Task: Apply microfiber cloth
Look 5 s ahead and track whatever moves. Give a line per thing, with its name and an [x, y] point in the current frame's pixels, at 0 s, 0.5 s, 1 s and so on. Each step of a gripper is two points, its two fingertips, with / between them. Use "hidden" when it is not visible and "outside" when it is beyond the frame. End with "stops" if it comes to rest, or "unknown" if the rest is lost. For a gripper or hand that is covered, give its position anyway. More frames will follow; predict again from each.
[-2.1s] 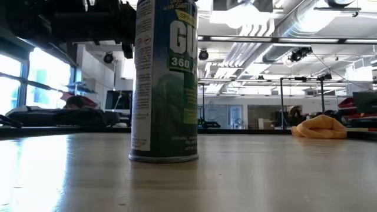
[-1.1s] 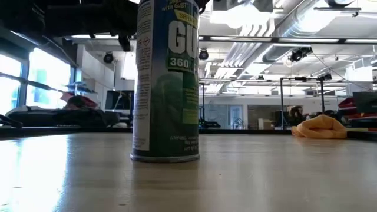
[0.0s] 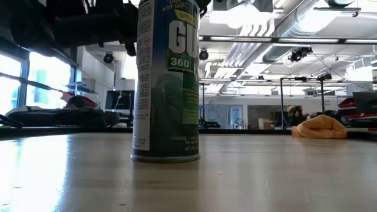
left gripper: [171, 24]/[171, 31] [167, 22]/[167, 29] [166, 24]/[166, 31] [172, 34]/[172, 41] [167, 7]/[167, 14] [156, 25]/[154, 32] [156, 29]/[155, 36] [157, 34]/[155, 41] [152, 30]/[150, 37] [144, 20]/[143, 28] [153, 37]/[151, 44]
right gripper: [176, 0]/[187, 16] [176, 0]/[187, 16] [176, 0]/[187, 16] [176, 0]/[187, 15] [176, 0]/[187, 9] outside outside outside [176, 0]/[187, 0] [174, 0]/[185, 0] [168, 0]/[179, 2]

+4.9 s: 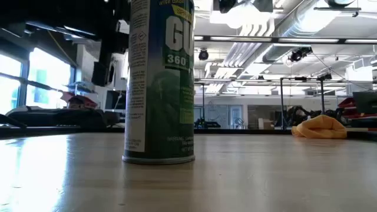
left gripper: [154, 35]/[152, 42] [152, 41]/[149, 48] [153, 36]/[151, 43] [147, 48]/[145, 55] [148, 46]/[146, 53] [149, 45]/[147, 52] [150, 44]/[148, 51] [150, 44]/[148, 51] [150, 44]/[148, 51] [150, 44]/[148, 51] [146, 51]/[144, 58]
right gripper: [170, 0]/[180, 0] [165, 0]/[174, 7] [165, 0]/[174, 0] [165, 0]/[173, 3] [164, 0]/[173, 5] [164, 0]/[172, 7] [164, 0]/[172, 7] [165, 0]/[173, 2] [165, 0]/[173, 5] stops

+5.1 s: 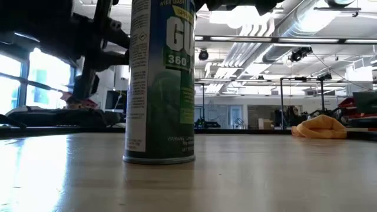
green spray can: [161, 75] [161, 75] [161, 75] [161, 75] [161, 75] [161, 75] [161, 75] [161, 75] [161, 75] [161, 80] [163, 90]
black smartphone: [152, 58] hidden hidden hidden hidden [120, 45] [108, 39] [82, 30] [43, 41] [30, 53] [35, 63]
left gripper: [145, 52]/[143, 59] [154, 45]/[151, 52] [151, 43]/[149, 50] [147, 47]/[145, 54] [139, 39]/[136, 46] [128, 28]/[124, 35] [111, 13]/[106, 19] [89, 1]/[83, 3] [54, 2]/[45, 5] [42, 10]/[32, 15] [47, 21]/[37, 25]
right gripper: [165, 0]/[173, 7] [165, 0]/[173, 7] [165, 0]/[173, 7] [165, 0]/[173, 7] [165, 0]/[175, 6] [165, 0]/[177, 5] outside outside [238, 37]/[244, 34] [214, 57]/[214, 44] [173, 92]/[164, 61]

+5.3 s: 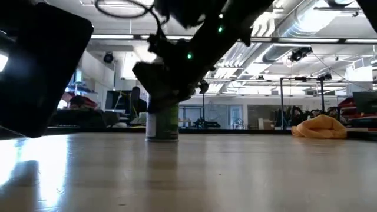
green spray can: [163, 95] [170, 98] [174, 99] stops
black smartphone: [38, 69] [47, 54] [57, 50] [80, 50] [112, 46] [135, 26] [144, 11] [135, 32] [123, 65] [121, 83] [113, 122]
orange microfiber cloth: [320, 127] [320, 127] [320, 127] [320, 127] [320, 127] [319, 128] [314, 131] [298, 124] [252, 102] [190, 73] [144, 106]
left gripper: [50, 27]/[40, 31] [54, 14]/[45, 18] [62, 12]/[53, 16] [85, 14]/[77, 19] [116, 15]/[110, 20] [135, 8]/[131, 10] [141, 0]/[139, 1] [135, 17]/[133, 23] [129, 50]/[124, 56] [130, 69]/[121, 75] [127, 100]/[119, 108]
right gripper: [148, 112]/[134, 71] [167, 123]/[153, 95] [198, 118]/[186, 99] [243, 113]/[233, 99] [291, 115]/[285, 106] [308, 124]/[311, 116] [302, 132]/[307, 127] [291, 118]/[293, 115] [250, 75]/[251, 72] [197, 22]/[197, 16] [125, 76]/[128, 72]

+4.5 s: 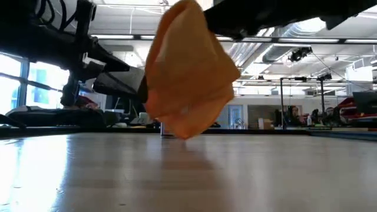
black smartphone: [121, 83] [113, 122] [115, 121] [115, 122] [112, 123] [108, 123] [110, 117] [109, 113] [110, 109] [112, 106] hidden
orange microfiber cloth: [190, 73] [144, 106] [128, 120] [133, 113] [156, 115] [186, 117] [179, 111] [164, 104] [160, 108] [158, 114] [146, 105]
left gripper: [130, 69]/[121, 75] [127, 100]/[119, 108] [131, 98]/[123, 106] [131, 99]/[123, 108] [130, 99]/[122, 107] [130, 102]/[121, 109] [127, 90]/[119, 99] [122, 82]/[115, 93] [121, 78]/[115, 89] [122, 75]/[116, 84] [123, 68]/[118, 77]
right gripper: [197, 22]/[197, 16] [125, 76]/[128, 72] [104, 105]/[107, 101] [106, 98]/[109, 94] [131, 104]/[133, 99] [165, 102]/[166, 98] [151, 92]/[151, 87] [137, 78]/[137, 73] [136, 82]/[135, 77] [137, 91]/[135, 86] [129, 79]/[128, 74]

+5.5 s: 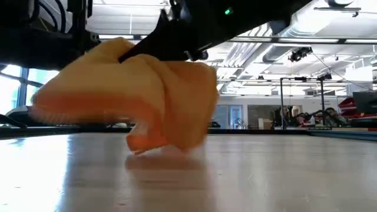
orange microfiber cloth: [131, 93] [136, 92] [148, 80] [137, 70] [127, 59] [126, 48] [117, 71] [118, 37] [114, 47] [111, 57] [108, 64]
left gripper: [124, 60]/[120, 69] [117, 50]/[114, 61] [116, 44]/[114, 55] [119, 35]/[118, 44] [127, 26]/[125, 34] [133, 22]/[131, 31] [124, 21]/[122, 29] [124, 13]/[122, 21] [121, 11]/[120, 19] [119, 9]/[117, 18] [118, 8]/[116, 16]
right gripper: [119, 62]/[120, 58] [125, 48]/[125, 41] [130, 37]/[130, 32] [125, 33]/[124, 27] [118, 23]/[118, 18] [113, 22]/[115, 18] [107, 21]/[105, 14] [115, 0]/[115, 0] [113, 5]/[112, 3] [111, 11]/[109, 6] [110, 14]/[107, 8]

